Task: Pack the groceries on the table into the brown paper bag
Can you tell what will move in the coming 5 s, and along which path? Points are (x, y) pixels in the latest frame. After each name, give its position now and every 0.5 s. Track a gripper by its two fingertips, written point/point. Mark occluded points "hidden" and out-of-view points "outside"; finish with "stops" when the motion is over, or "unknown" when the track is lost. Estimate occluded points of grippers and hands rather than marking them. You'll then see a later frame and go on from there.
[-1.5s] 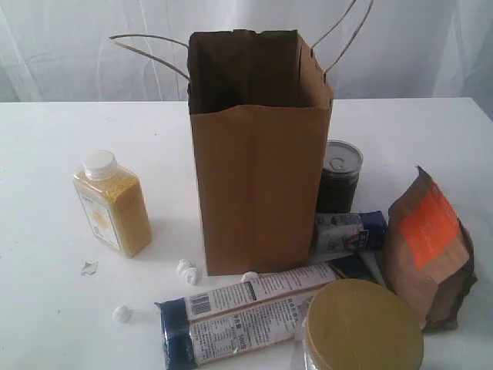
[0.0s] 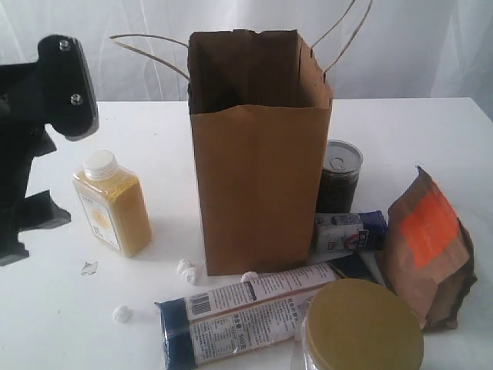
bottle of yellow grain with white cap: (112, 205) (113, 205) (113, 205) (113, 205) (118, 201) (114, 207) (109, 219) (99, 230) (76, 228) (53, 224) (44, 229)
robot's left gripper: (39, 148)/(63, 217) (49, 117)/(83, 167) (89, 142)/(105, 196) (102, 145)/(115, 196) (109, 146)/(122, 196) (103, 154)/(116, 202) (90, 178)/(109, 219) (81, 186)/(102, 218) (38, 185)/(70, 206) (19, 184)/(55, 201) (3, 192)/(44, 196)

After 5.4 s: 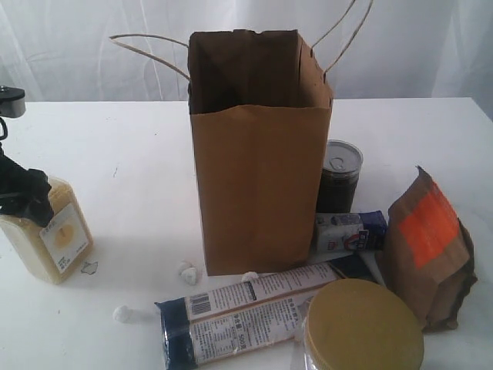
bottle of yellow grain with white cap: (45, 228) (45, 228) (40, 115) (35, 2) (108, 21) (181, 41) (253, 60) (252, 86) (266, 106) (269, 122) (270, 133)
robot's left gripper: outside/(51, 212) outside/(58, 215) (10, 193)/(53, 203) outside outside outside/(227, 10) (247, 35)/(260, 71) (250, 61)/(259, 96) (264, 81)/(272, 116) (268, 101)/(274, 135) (267, 112)/(278, 144)

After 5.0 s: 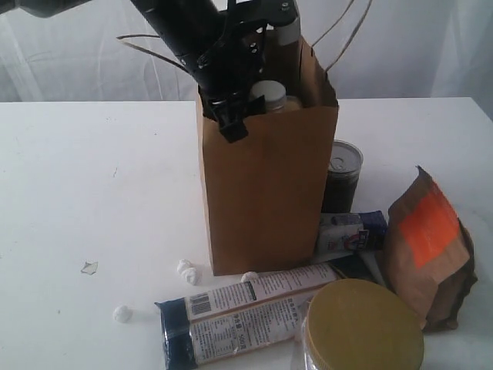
robot's left gripper: (267, 112)/(278, 144) (246, 82)/(267, 126) outside outside outside outside (17, 262)/(56, 301) (64, 263)/(97, 301) (82, 293)/(114, 327) (102, 288)/(133, 318) (108, 302)/(139, 331)

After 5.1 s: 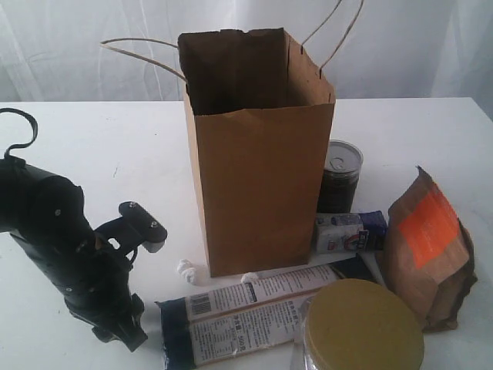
small white garlic-like piece: hidden hidden hidden (136, 14) (180, 26) (236, 42) (291, 58) (274, 80) hidden hidden hidden
robot's left gripper: (110, 303)/(139, 331) (109, 286)/(116, 292) (85, 132)/(94, 138) (104, 24)/(112, 29) outside (284, 21)/(293, 24) (283, 62)/(291, 66) (268, 71)/(276, 76) (254, 64)/(290, 84) outside outside

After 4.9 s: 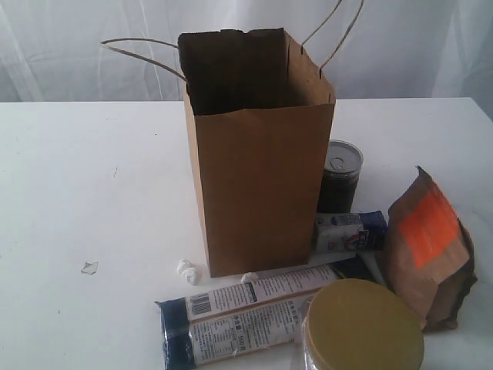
small white garlic-like piece: (184, 267) (184, 267) (184, 267) (184, 267) (184, 267) (184, 267) (184, 267) (184, 267) (184, 267) (186, 267) (197, 267)
robot's left gripper: outside outside (80, 213)/(114, 236) (116, 216)/(147, 227) (145, 220)/(174, 230) (151, 230)/(179, 240) (161, 236)/(187, 250) (170, 236)/(195, 249) (163, 224)/(190, 236) (164, 244)/(190, 254) (173, 253)/(199, 263)

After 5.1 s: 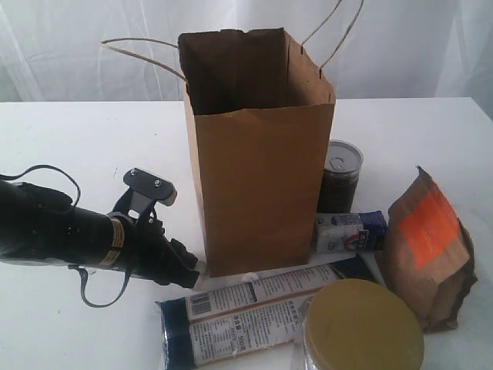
robot's left gripper: (173, 252)/(199, 262) (182, 241)/(208, 249) (189, 261)/(214, 269) (193, 263)/(203, 265) (180, 257)/(187, 259) (127, 166)/(136, 167) (28, 55)/(39, 54) outside outside (210, 29)/(217, 30) (210, 21)/(248, 24)

